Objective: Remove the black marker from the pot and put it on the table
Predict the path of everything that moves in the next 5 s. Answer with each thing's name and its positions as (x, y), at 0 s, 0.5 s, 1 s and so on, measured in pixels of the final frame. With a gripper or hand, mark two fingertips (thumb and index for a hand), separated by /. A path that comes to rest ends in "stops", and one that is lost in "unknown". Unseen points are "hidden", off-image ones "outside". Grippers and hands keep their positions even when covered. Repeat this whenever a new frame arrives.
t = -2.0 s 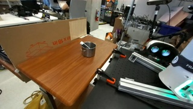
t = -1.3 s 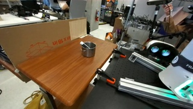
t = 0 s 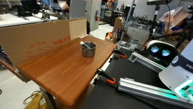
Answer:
human hand: (167, 15)/(173, 18) (169, 19)/(174, 23) (168, 24)/(175, 29) (169, 32)/(175, 34) (170, 35)/(176, 38) (169, 37)/(175, 41) (167, 39)/(173, 42) (165, 39)/(171, 42) (165, 39)/(171, 42) (164, 38)/(170, 42) (164, 37)/(170, 40)
gripper: outside/(106, 2) (100, 10)/(100, 17) (99, 22)/(100, 27) (98, 30)/(100, 36) (94, 35)/(96, 41) (92, 37)/(93, 43) (90, 39)/(90, 46) (88, 41)/(87, 46) (87, 41)/(87, 43) (87, 41)/(87, 45) (86, 41)/(86, 43)

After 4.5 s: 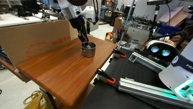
black and white marker: (87, 46) (87, 45) (85, 41) (86, 33) (94, 26) (97, 32) (100, 38) (100, 40) (99, 42) stops
human hand: (164, 38)/(170, 41) (164, 36)/(170, 40) (161, 30)/(167, 33) (161, 26)/(166, 29) (157, 30)/(162, 32) (157, 35)/(161, 37) (156, 40)/(161, 41) outside outside outside outside
gripper: (87, 41)/(87, 44) (86, 41)/(86, 43) (84, 36)/(84, 37) (84, 25)/(84, 27) (93, 19)/(92, 20) (98, 25)/(97, 26) (98, 33)/(98, 35) (99, 38)/(98, 40) (97, 37)/(97, 40) (97, 33)/(95, 39) (96, 32)/(94, 38)

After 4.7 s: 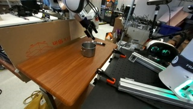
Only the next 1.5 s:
gripper: (97, 33)/(94, 39) (94, 29)/(91, 36) (91, 20)/(88, 27) (92, 19)/(89, 26)

